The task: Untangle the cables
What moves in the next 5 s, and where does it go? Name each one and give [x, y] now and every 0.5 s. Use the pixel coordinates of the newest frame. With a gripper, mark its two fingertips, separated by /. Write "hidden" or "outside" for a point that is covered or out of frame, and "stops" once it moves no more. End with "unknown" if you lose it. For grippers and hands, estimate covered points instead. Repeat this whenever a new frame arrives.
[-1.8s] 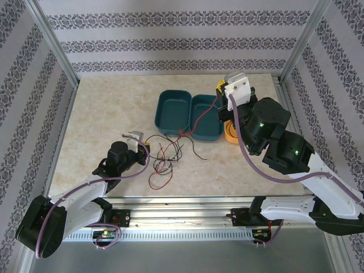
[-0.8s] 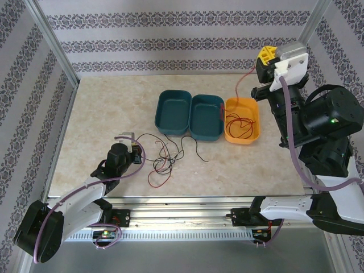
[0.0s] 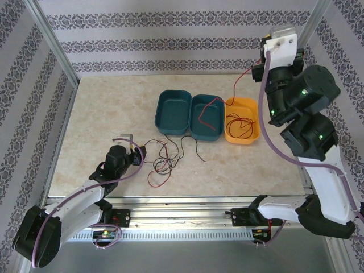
red cable: [224, 101] [247, 94] [239, 96] [242, 102] [238, 104] [238, 107] [238, 113] [239, 121] stops
robot's right gripper: [269, 37]/[270, 37] [261, 31]/[261, 31] [266, 40]/[266, 40] [278, 50]/[278, 50] [266, 65]/[266, 65] [268, 82]/[268, 82] [262, 101]/[262, 101] [257, 113]/[257, 113] [248, 111]/[248, 111] [241, 107]/[243, 107] [241, 101]/[250, 100]

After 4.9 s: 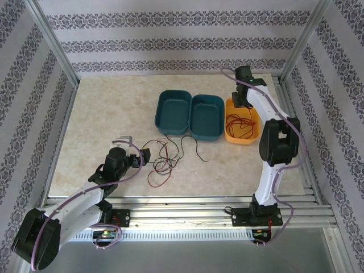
red cable: [160, 167] [160, 167] [160, 167] [160, 167] [160, 167] [160, 167] [160, 167] [160, 167] [159, 161] [159, 147] [162, 138]
robot's left gripper: [128, 148]/[146, 149] [128, 148]/[146, 149] [127, 148]/[146, 149] [128, 150]/[147, 149] [128, 153]/[146, 147] [126, 156]/[143, 149] [128, 156]/[145, 150] [128, 157]/[145, 150] [130, 157]/[144, 152] stops
robot's right gripper: [240, 104]/[248, 103] [247, 102]/[257, 102] [248, 117]/[259, 119] [209, 133]/[219, 132] [173, 139]/[180, 138] [162, 142]/[166, 140] [163, 144]/[167, 143] [165, 145]/[166, 145] [159, 137]/[159, 137] [158, 128]/[158, 128] [164, 114]/[164, 114]

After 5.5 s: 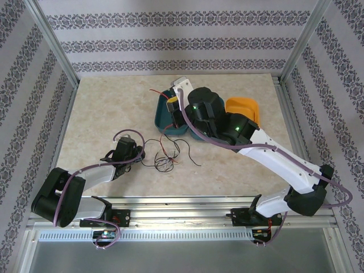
red cable: [166, 126] [184, 113] [219, 105] [241, 103] [241, 109] [241, 114] [242, 118] [243, 122] stops
robot's left gripper: [133, 154]/[141, 151] [134, 154]/[142, 150] [134, 153]/[146, 149] [134, 153]/[150, 147] [132, 148]/[148, 142] [128, 146]/[145, 141] stops
robot's right gripper: [170, 102]/[170, 102] [188, 91]/[188, 91] [235, 80]/[236, 80] [256, 76]/[256, 76] [250, 76]/[250, 76] [252, 85]/[252, 85] [253, 101]/[253, 101] [254, 110]/[254, 110] [259, 116]/[259, 116] [250, 121]/[250, 121] [248, 117]/[253, 119]

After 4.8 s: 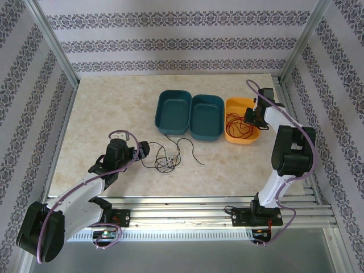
black cable: [155, 156] [155, 156] [155, 156] [155, 156] [155, 156] [155, 156] [156, 155] [159, 151] [157, 142] [156, 137] [156, 134]
robot's left gripper: [128, 148]/[146, 144] [128, 148]/[146, 144] [129, 147]/[147, 144] [137, 141]/[154, 140] [145, 141]/[158, 147] [147, 141]/[155, 150] [153, 141]/[157, 146] [155, 137]/[155, 137] [149, 127]/[149, 127] [146, 122]/[147, 122] [147, 121]/[147, 121]
robot's right gripper: [248, 120]/[251, 121] [251, 111]/[259, 113] [241, 113]/[251, 116] [193, 137]/[213, 133] [202, 139]/[222, 137] [205, 139]/[224, 136] [200, 138]/[220, 135] [199, 137]/[219, 135] [196, 137]/[217, 136] [189, 142]/[206, 137] [163, 145]/[178, 135]

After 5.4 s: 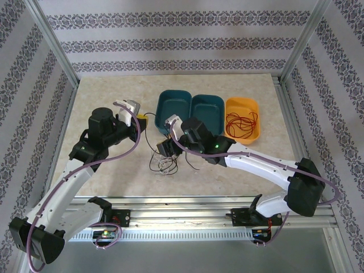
black cable: [155, 132] [156, 124] [166, 113] [181, 104] [204, 110] [205, 118] stops
robot's left gripper: [147, 118]/[147, 118] [150, 108]/[150, 108] [149, 97]/[149, 97] [172, 91]/[172, 91] [193, 94]/[193, 94] [201, 103]/[201, 103] [197, 105]/[201, 109] [194, 99]/[205, 109] [184, 96]/[200, 110] [162, 107]/[181, 117] [133, 132]/[152, 132]
robot's right gripper: [158, 145]/[169, 137] [161, 144]/[175, 134] [195, 130]/[217, 124] [224, 124]/[248, 127] [232, 125]/[256, 130] [232, 127]/[255, 131] [229, 129]/[252, 133] [234, 128]/[256, 134] [227, 130]/[249, 134] [217, 132]/[235, 133] [194, 145]/[205, 143]

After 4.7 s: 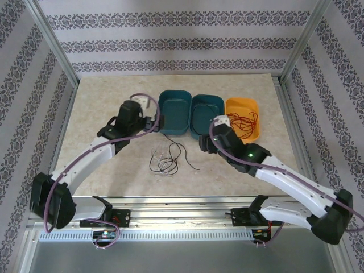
black cable: [174, 158] [174, 158] [174, 158] [174, 158] [173, 156] [173, 144] [177, 132] [182, 120] [198, 106] [214, 93] [210, 102]
thin white cable bundle: [164, 164] [164, 164] [164, 164] [164, 164] [164, 164] [163, 163] [167, 161] [173, 159] [175, 161] [177, 163] [177, 164]
robot's left gripper: [141, 114]/[161, 117] [133, 134]/[151, 132] [134, 135]/[152, 133] [132, 136]/[150, 133] stops
robot's right gripper: [203, 137]/[219, 135] [191, 155]/[201, 152] [189, 167]/[198, 163] [189, 168]/[195, 165] [191, 165]/[191, 165] [191, 149]/[191, 149] [193, 133]/[193, 133] [193, 110]/[193, 110] [204, 87]/[204, 87] [221, 83]/[221, 83] [220, 104]/[220, 104]

